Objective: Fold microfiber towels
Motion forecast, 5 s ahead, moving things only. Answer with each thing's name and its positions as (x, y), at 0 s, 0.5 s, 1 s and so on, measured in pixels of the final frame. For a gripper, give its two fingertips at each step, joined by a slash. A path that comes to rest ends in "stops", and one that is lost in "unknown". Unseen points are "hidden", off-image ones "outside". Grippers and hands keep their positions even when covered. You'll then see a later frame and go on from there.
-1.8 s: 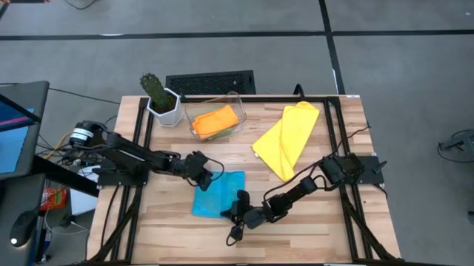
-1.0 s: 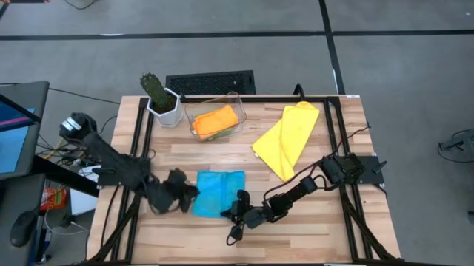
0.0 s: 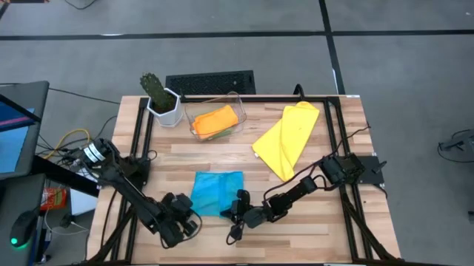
blue microfiber towel: (217, 194) (216, 191) (216, 189) (216, 189) (216, 190) (216, 190) (216, 190) (216, 185) stops
robot's left gripper: (189, 211)/(189, 211) (187, 207)/(191, 209) (188, 202)/(193, 204) (190, 200)/(194, 201) stops
robot's right gripper: (222, 214)/(222, 213) (221, 214)/(221, 213) (218, 212)/(218, 212) (212, 205)/(212, 205) (222, 179)/(222, 178) (225, 173)/(225, 173) (219, 175)/(219, 175) (223, 171)/(223, 170) (219, 165)/(219, 165) (223, 187)/(223, 187) (223, 195)/(223, 195)

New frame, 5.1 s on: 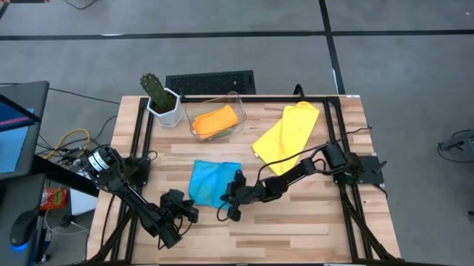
blue microfiber towel: (215, 185) (216, 188) (217, 189) (219, 190) (223, 190) (227, 190) (229, 192) (230, 193) stops
robot's left gripper: (193, 202)/(193, 202) (193, 204)/(193, 204) (196, 201)/(196, 201) (209, 203)/(209, 203) (218, 206)/(218, 206) (224, 203)/(224, 203) (231, 208)/(231, 208) (233, 209)/(233, 209) (238, 210)/(238, 210) stops
robot's right gripper: (221, 198)/(221, 198) (215, 203)/(215, 202) (224, 204)/(224, 204) (226, 207)/(226, 206) (226, 209)/(226, 209) (232, 206)/(232, 205) (241, 207)/(242, 206) (246, 218)/(246, 218) (245, 217)/(245, 216) (244, 216)/(244, 215) (245, 221)/(246, 220)

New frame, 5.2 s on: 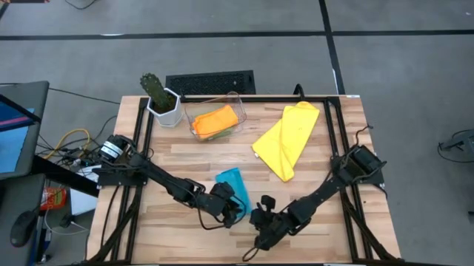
robot's left gripper: (239, 205)/(242, 210) (228, 180)/(232, 186) (219, 181)/(223, 187) (228, 197)/(231, 203) (230, 196)/(232, 200) (236, 194)/(238, 197) (238, 187)/(239, 189) (241, 202)/(242, 204) (238, 210)/(239, 212) (236, 214)/(237, 216) (230, 224)/(231, 226)
robot's right gripper: (249, 222)/(250, 221) (235, 214)/(235, 213) (246, 208)/(247, 207) (240, 211)/(240, 210) (245, 212)/(245, 212) (245, 214)/(245, 213) (243, 207)/(243, 206) (248, 203)/(249, 202) (248, 203)/(248, 203) (238, 202)/(238, 202) (240, 201)/(240, 201)

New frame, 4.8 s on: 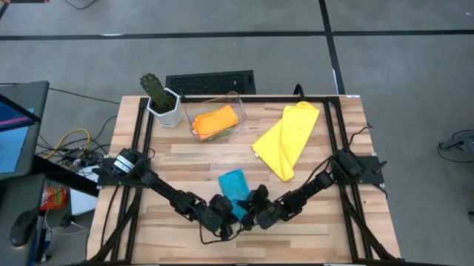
blue microfiber towel: (236, 194) (237, 195) (238, 195) (238, 196) (237, 198) (236, 201) stops
robot's left gripper: (231, 222)/(232, 224) (225, 223)/(225, 225) (232, 210)/(233, 212) (232, 210)/(233, 212) (231, 212)/(233, 214) (229, 217)/(229, 219) (231, 212)/(232, 214) (235, 219)/(236, 221) (232, 219)/(233, 222) (231, 220)/(232, 222) (227, 217)/(228, 219)
robot's right gripper: (240, 202)/(240, 202) (239, 201)/(240, 201) (236, 204)/(236, 203) (240, 216)/(240, 216) (240, 190)/(240, 189) (234, 185)/(234, 184) (233, 184)/(234, 183) (236, 181)/(237, 176) (232, 186)/(233, 172) (239, 191)/(240, 179) (240, 192)/(240, 191)

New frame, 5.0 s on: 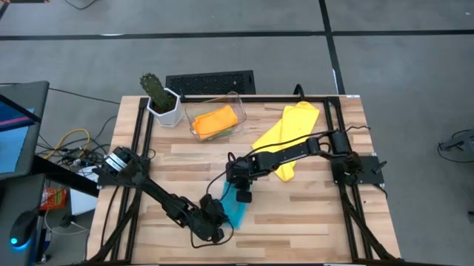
blue microfiber towel: (234, 203) (232, 185) (207, 127) (208, 123) (211, 120) (216, 120) stops
robot's left gripper: (227, 217)/(228, 219) (211, 194)/(212, 196) (191, 172)/(192, 174) (187, 168)/(188, 171) (187, 168)/(188, 171) (186, 166)/(187, 168) (186, 166)/(187, 169) (198, 161)/(201, 165) (231, 161)/(234, 167) (257, 158)/(259, 164) (254, 156)/(256, 163)
robot's right gripper: (240, 192)/(240, 191) (232, 170)/(232, 170) (209, 123)/(209, 122) (211, 100)/(211, 100) (220, 116)/(220, 116) (225, 113)/(228, 112) (231, 103)/(240, 97) (280, 123)/(289, 116) (291, 162)/(300, 158) (288, 176)/(296, 172) (286, 183)/(287, 182)

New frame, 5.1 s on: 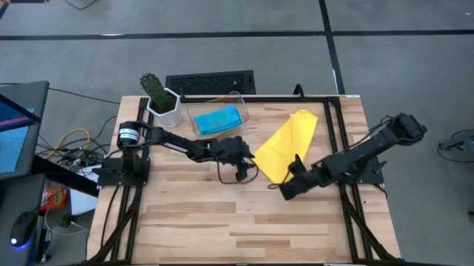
yellow microfiber towel: (286, 147) (287, 161) (288, 168) (276, 174) (248, 180) (233, 162) (233, 138) (238, 143) (240, 177) (238, 185) (237, 185)
robot's left gripper: (255, 158)/(256, 166) (255, 171)/(254, 181) (260, 178)/(258, 186) (249, 185)/(249, 185) (218, 162)/(218, 162) (202, 155)/(202, 155) (201, 121)/(201, 121) (201, 142)/(201, 142) (208, 195)/(208, 195) (211, 201)/(211, 201) (209, 194)/(209, 194)
robot's right gripper: (287, 188)/(287, 188) (295, 206)/(295, 206) (299, 214)/(299, 214) (297, 215)/(298, 214) (282, 165)/(282, 164) (271, 142)/(271, 141) (275, 117)/(275, 117) (275, 145)/(276, 144) (278, 199)/(279, 198) (276, 205)/(277, 204) (274, 194)/(276, 192)

